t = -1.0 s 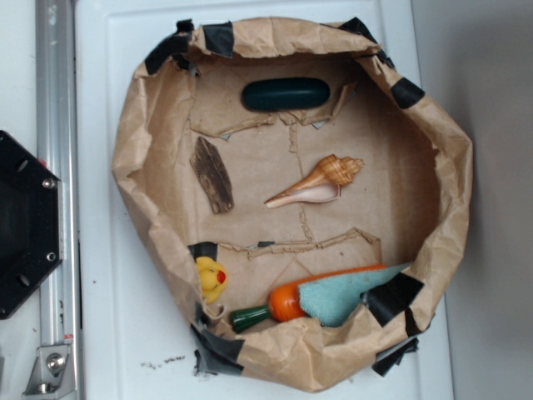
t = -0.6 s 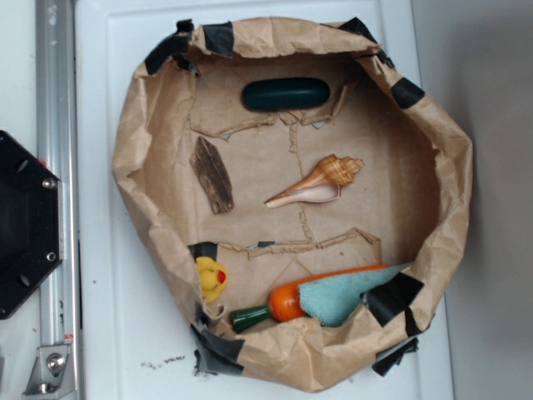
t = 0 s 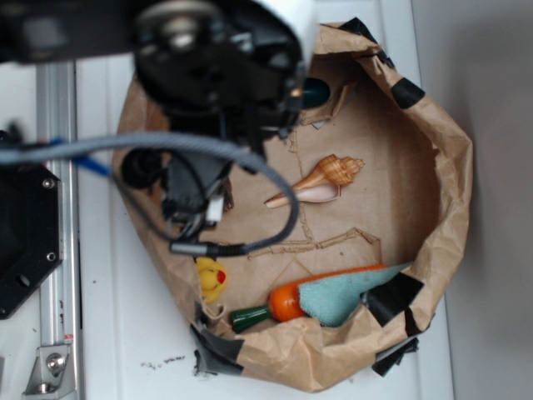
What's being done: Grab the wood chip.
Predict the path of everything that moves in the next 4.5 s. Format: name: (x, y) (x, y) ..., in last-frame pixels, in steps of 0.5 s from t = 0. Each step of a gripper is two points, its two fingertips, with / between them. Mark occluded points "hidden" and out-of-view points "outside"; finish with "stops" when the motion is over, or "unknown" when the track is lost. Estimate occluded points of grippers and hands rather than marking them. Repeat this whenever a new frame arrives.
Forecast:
black robot gripper: (202, 178)/(251, 130) (216, 169)/(272, 126) (204, 173)/(258, 138) (192, 186)/(249, 156) (214, 169)/(268, 131) (214, 174)/(265, 143) (199, 198)/(247, 178) (221, 200)/(270, 181) (227, 193)/(273, 176) (222, 195)/(268, 179)

